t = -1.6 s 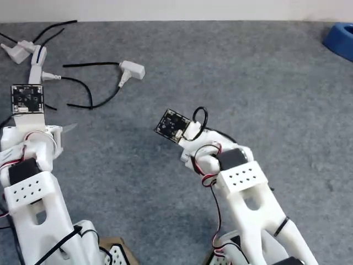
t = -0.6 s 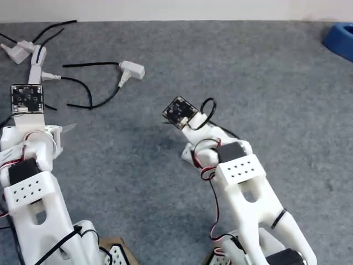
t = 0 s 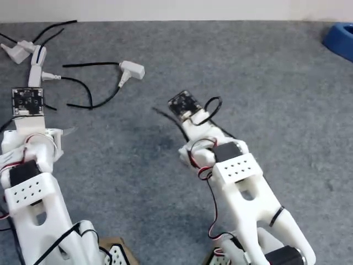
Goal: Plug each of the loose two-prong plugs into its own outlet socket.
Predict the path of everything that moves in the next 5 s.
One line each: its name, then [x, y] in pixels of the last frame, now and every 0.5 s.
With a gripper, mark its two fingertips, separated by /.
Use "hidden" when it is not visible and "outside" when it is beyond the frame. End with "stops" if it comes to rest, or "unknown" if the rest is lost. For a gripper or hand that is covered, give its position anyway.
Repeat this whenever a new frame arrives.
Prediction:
white outlet socket with black cord: [193, 156] [199, 158] [205, 159] [205, 159] [204, 159] [204, 159] [204, 159] [206, 158] [213, 152] stops
white two-prong plug with black cord: [192, 151] [203, 154] [214, 157] [215, 160] [211, 155] [211, 155] [211, 153] [213, 151] [223, 145] stops
left gripper: [41, 138]/[57, 134] [40, 137]/[56, 133] [39, 136]/[55, 132] [39, 136]/[55, 132] [39, 136]/[55, 132] [39, 137]/[55, 132] [40, 138]/[56, 134] [44, 140]/[60, 137] [59, 145]/[77, 143] [147, 154]/[154, 168] [190, 150]/[188, 166]
right gripper: [189, 154]/[197, 149] [199, 156]/[208, 152] [210, 158]/[219, 156] [210, 161]/[220, 158] [207, 157]/[216, 154] [207, 157]/[216, 154] [207, 156]/[216, 153] [211, 154]/[229, 150] [237, 146]/[294, 141] [285, 181]/[343, 207] [293, 195]/[352, 230]

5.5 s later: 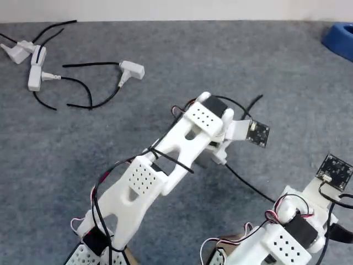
white outlet socket with black cord: [215, 151] [188, 108] [160, 101] [133, 95] [116, 91] stops
white two-prong plug with black cord: [226, 144] [190, 94] hidden hidden hidden [115, 78] stops
left gripper: [216, 143]/[207, 156] [189, 100]/[183, 114] [151, 92]/[156, 101] [114, 84]/[130, 89] [79, 77]/[104, 80] [64, 112]/[87, 115] [74, 171]/[90, 174] [91, 180]/[102, 183] [99, 181]/[108, 184] [102, 186]/[111, 188] [103, 191]/[111, 194]
right gripper: [290, 202]/[352, 237] [284, 197]/[349, 231] [263, 183]/[328, 204] [243, 169]/[307, 177] [227, 161]/[275, 161] [223, 163]/[242, 162] [227, 166]/[237, 165] [228, 169]/[236, 168] [241, 170]/[248, 169] stops

